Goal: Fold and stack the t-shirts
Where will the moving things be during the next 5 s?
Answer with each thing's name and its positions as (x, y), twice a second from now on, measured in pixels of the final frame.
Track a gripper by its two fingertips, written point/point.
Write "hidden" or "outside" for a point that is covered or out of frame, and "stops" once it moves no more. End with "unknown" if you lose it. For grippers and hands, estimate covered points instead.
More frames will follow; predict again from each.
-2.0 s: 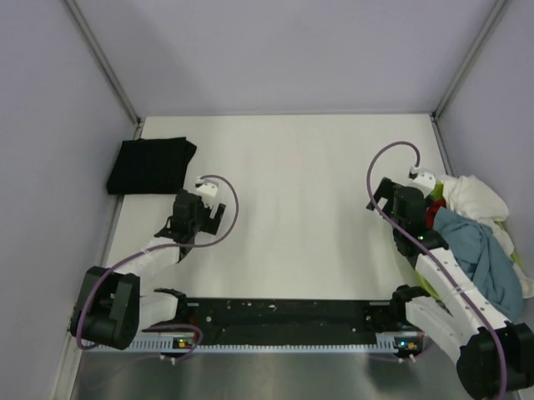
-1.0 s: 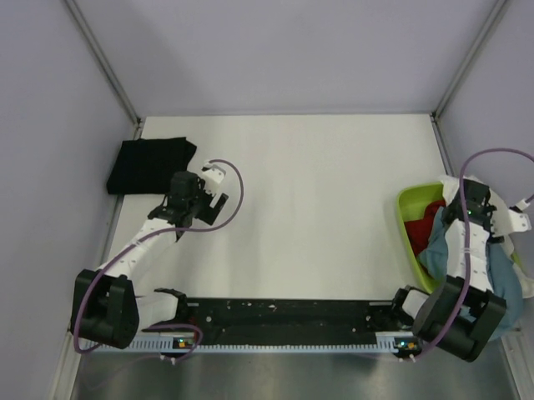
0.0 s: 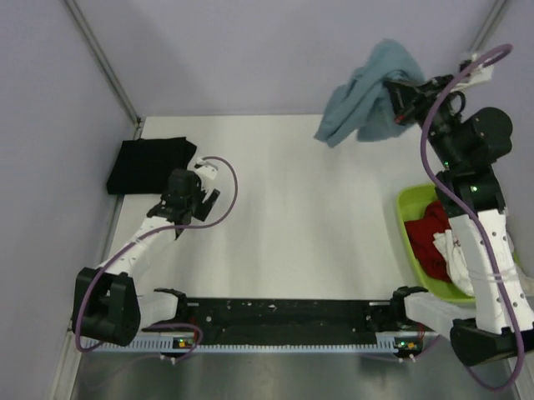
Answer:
blue-grey t-shirt: (372, 98) (273, 214) (287, 219) (287, 219) (271, 188) (253, 150) (193, 146) (225, 179) (251, 193) (254, 192) (253, 188)
robot's left gripper: (176, 193)/(201, 206) (134, 193)/(162, 197) (165, 189)/(189, 199) (220, 204)/(232, 225) (227, 207)/(227, 207) (135, 101)/(135, 101) (15, 75)/(15, 75) (141, 32)/(141, 32) (245, 135)/(259, 157) (233, 227)/(239, 253) (229, 227)/(229, 227)
robot's right gripper: (386, 79)/(386, 79) (280, 157)/(281, 156) (311, 167)/(336, 157) (317, 233)/(337, 229) (329, 210)/(330, 210) (363, 105)/(364, 105) (361, 117)/(362, 117) (340, 166)/(341, 166) (338, 194)/(338, 194) (338, 194)/(339, 194) (340, 190)/(340, 190)

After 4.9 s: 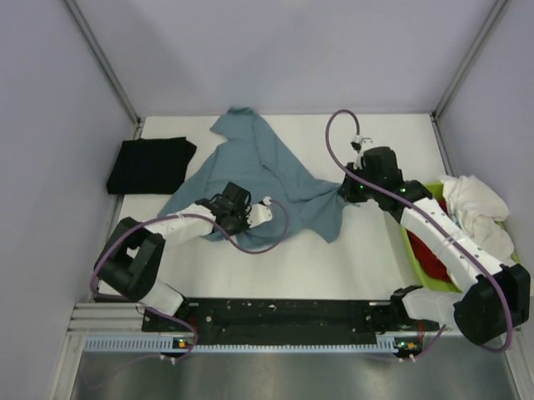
blue-grey t-shirt: (254, 188) (249, 185) (260, 223) (267, 223) (274, 222) (279, 220) (280, 219) (281, 217) (280, 206) (277, 178) (280, 166)
robot's left gripper: (233, 228)/(234, 230) (196, 169)/(196, 169) (202, 180)/(205, 194) (225, 167)/(230, 174) (261, 220)/(262, 228) (256, 211)/(257, 218) (246, 202)/(249, 209) (255, 206)/(257, 212) (237, 190)/(237, 190) (137, 130)/(137, 130) (113, 118)/(113, 118)
robot's right gripper: (340, 191)/(340, 191) (355, 164)/(356, 163) (344, 164)/(344, 164) (352, 184)/(352, 184) (353, 183)/(354, 183) (354, 184)/(354, 184) (354, 183)/(354, 183) (354, 182)/(355, 183) (361, 176)/(362, 176) (426, 115)/(427, 115) (433, 97)/(434, 97)

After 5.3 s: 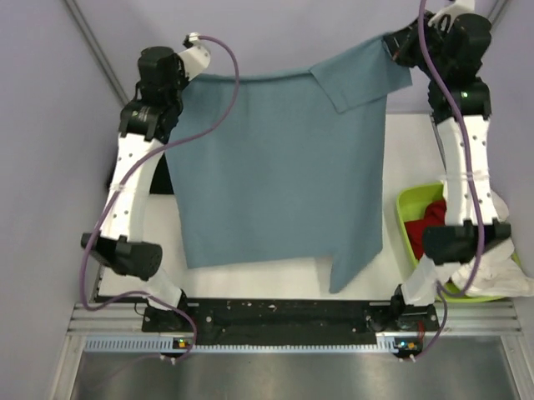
blue-grey t-shirt: (284, 167) (296, 101) (293, 147) (276, 196) (275, 196) (278, 196) (280, 197) (280, 197) (280, 197) (280, 196) (280, 188)
robot's left gripper: (150, 76)/(150, 76) (135, 33)/(135, 33) (165, 187)/(165, 187) (161, 231)/(161, 231) (162, 231)/(162, 231) (163, 233)/(163, 233) (165, 235)/(165, 235) (166, 236)/(166, 236) (167, 237)/(167, 237) (167, 242)/(167, 242) (171, 229)/(171, 229)
robot's right gripper: (386, 35)/(387, 35) (424, 5)/(424, 5) (350, 205)/(351, 206) (351, 249)/(360, 256) (316, 204)/(319, 203) (349, 217)/(350, 217) (369, 188)/(375, 186) (318, 290)/(309, 271) (324, 295)/(316, 279) (329, 288)/(328, 287) (333, 230)/(333, 229)

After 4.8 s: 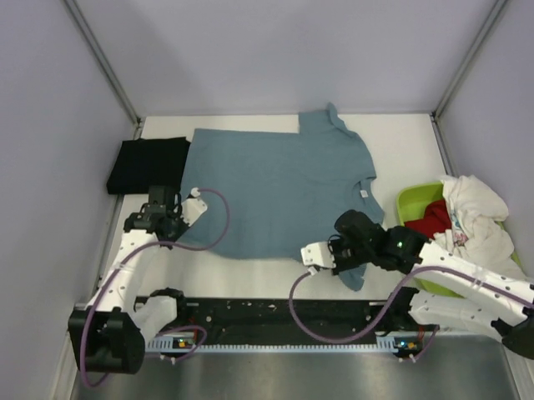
blue-grey t-shirt: (280, 192) (280, 182) (279, 175) stops
robot's left gripper: (169, 238)/(169, 238) (173, 210)/(173, 210) (173, 190)/(173, 190) (178, 184)/(178, 184) (174, 176)/(182, 183) (172, 176)/(183, 187) (180, 208)/(187, 219) (183, 216)/(183, 216) stops
robot's right gripper: (329, 256)/(329, 255) (329, 190)/(329, 190) (328, 169)/(327, 168) (329, 165)/(329, 164) (324, 158)/(323, 157) (313, 130)/(320, 115) (342, 165)/(357, 162) (340, 175)/(351, 182) (340, 172)/(346, 177) (347, 150)/(348, 150) (355, 138)/(363, 142)

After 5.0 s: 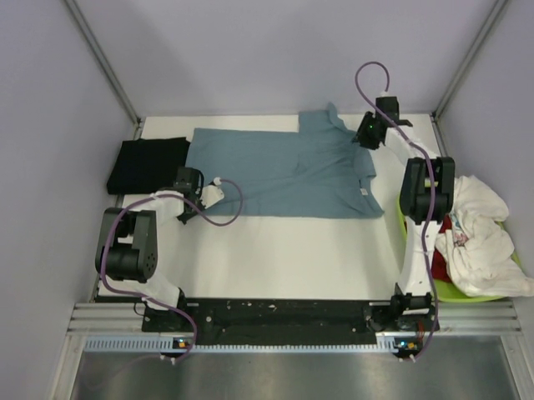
blue-grey t-shirt: (279, 171) (279, 171) (279, 171) (282, 181) (279, 205) stops
robot's left gripper: (181, 215)/(181, 215) (180, 216)/(180, 216) (179, 218)/(179, 218) (172, 226)/(172, 226) (164, 253)/(164, 253) (162, 240)/(166, 247) (280, 187)/(283, 190) (297, 196)/(300, 199) (302, 193)/(302, 193) (293, 186)/(293, 186) (290, 180)/(294, 184)
robot's right gripper: (353, 141)/(360, 144) (356, 176)/(374, 179) (371, 217)/(377, 217) (376, 222)/(377, 222) (376, 255)/(377, 256) (377, 251)/(391, 255) (358, 225)/(358, 225) (356, 233)/(357, 234) (356, 233)/(357, 233) (356, 232)/(357, 232) (360, 231)/(362, 232)

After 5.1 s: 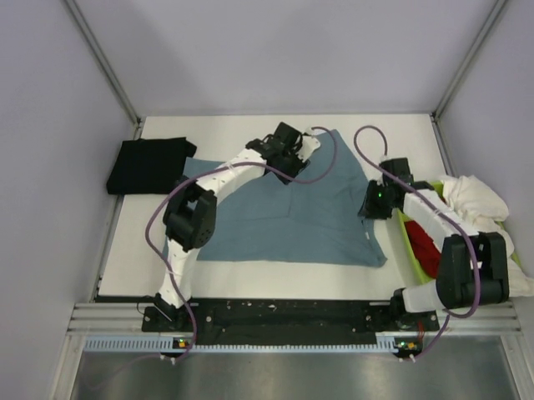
blue-grey t-shirt: (278, 209) (278, 209) (278, 209) (278, 209) (282, 212) (286, 224) (288, 233) stops
robot's left gripper: (287, 173)/(293, 180) (203, 154)/(215, 162) (176, 214)/(184, 224) (169, 252)/(175, 263) (171, 254)/(171, 254) (173, 276)/(173, 276) (168, 249)/(173, 265) (187, 166)/(196, 178) (194, 166)/(198, 180) (193, 177)/(196, 186) (193, 193)/(193, 193)
robot's right gripper: (360, 213)/(366, 216) (349, 143)/(365, 146) (342, 187)/(356, 181) (356, 264)/(356, 243) (366, 259)/(366, 255) (382, 276)/(382, 275) (375, 267)/(369, 235) (340, 131)/(366, 123) (339, 153)/(358, 154) (339, 155)/(340, 155) (340, 165)/(341, 165)

